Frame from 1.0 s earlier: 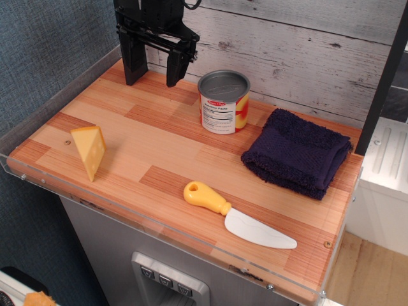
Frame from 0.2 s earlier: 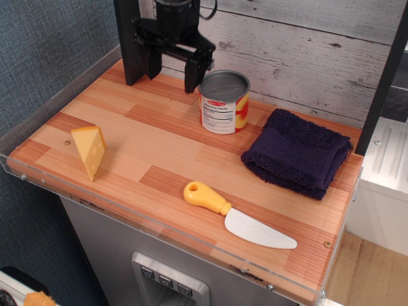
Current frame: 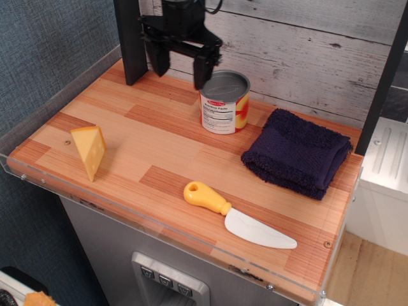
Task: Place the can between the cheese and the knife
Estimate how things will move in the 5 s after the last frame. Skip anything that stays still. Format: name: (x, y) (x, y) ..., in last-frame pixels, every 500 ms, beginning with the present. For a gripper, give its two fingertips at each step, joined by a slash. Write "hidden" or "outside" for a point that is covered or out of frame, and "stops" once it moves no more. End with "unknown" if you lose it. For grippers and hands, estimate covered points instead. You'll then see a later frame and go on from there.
peach can with gray lid: (224, 102) (224, 102) (224, 102) (224, 102) (224, 102) (218, 103) (210, 110) (196, 120) (180, 129) (169, 138) (157, 147)
black robot gripper: (161, 76)/(199, 89) (185, 67)/(222, 78) (208, 58)/(245, 68) (211, 59)/(247, 70) (214, 60)/(250, 71) (212, 69)/(247, 83) (205, 84)/(241, 99) (193, 95)/(229, 112) (178, 106)/(214, 124) (168, 113)/(203, 131) (157, 120)/(193, 139)

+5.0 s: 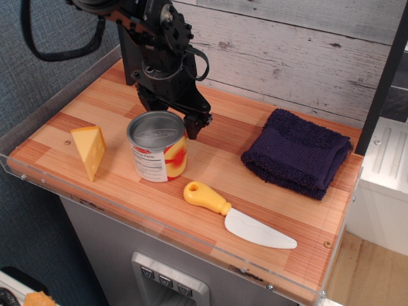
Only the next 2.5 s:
peach can with gray lid: (157, 147) (150, 154) (145, 157) stops
black robot gripper: (157, 120)/(193, 139) (149, 124)/(185, 144) (143, 124)/(180, 143) (154, 92)/(191, 109) (163, 65)/(201, 80) (192, 60)/(233, 76)

